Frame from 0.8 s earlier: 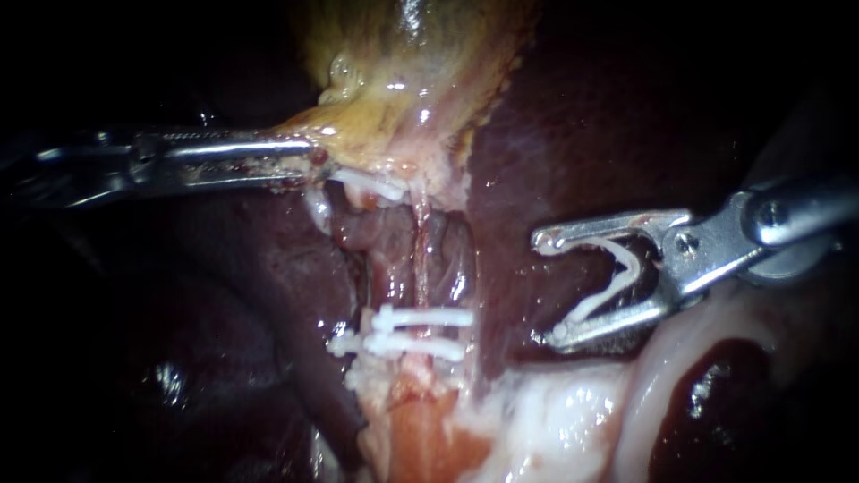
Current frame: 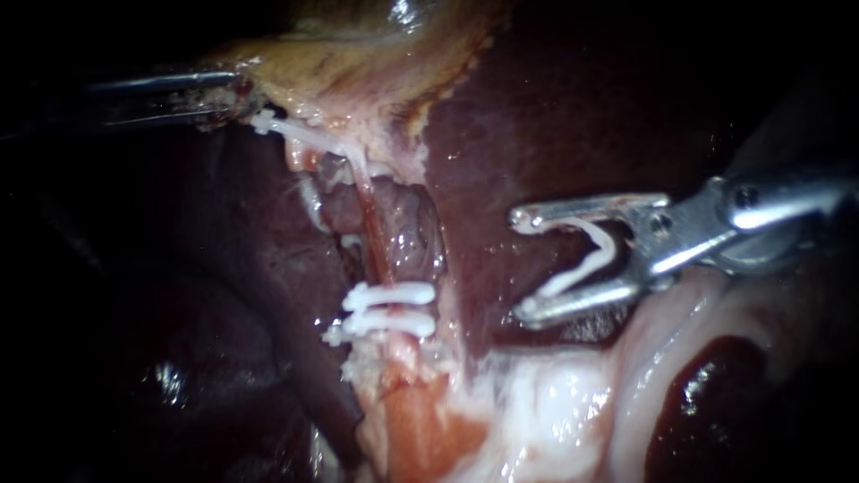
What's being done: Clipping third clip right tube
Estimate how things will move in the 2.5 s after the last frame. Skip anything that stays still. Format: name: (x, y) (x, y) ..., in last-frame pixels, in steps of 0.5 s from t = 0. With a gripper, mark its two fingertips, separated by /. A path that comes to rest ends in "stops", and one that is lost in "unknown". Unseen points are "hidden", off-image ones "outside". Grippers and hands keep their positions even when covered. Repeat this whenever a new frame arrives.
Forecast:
white surgical clip: (573, 258) (431, 228) (370, 232) stops
right gripper: (511, 219)/(517, 315) (391, 203)/(368, 272) (327, 204)/(309, 267) (319, 214)/(305, 263) (311, 225)/(301, 260) (306, 231)/(299, 258)

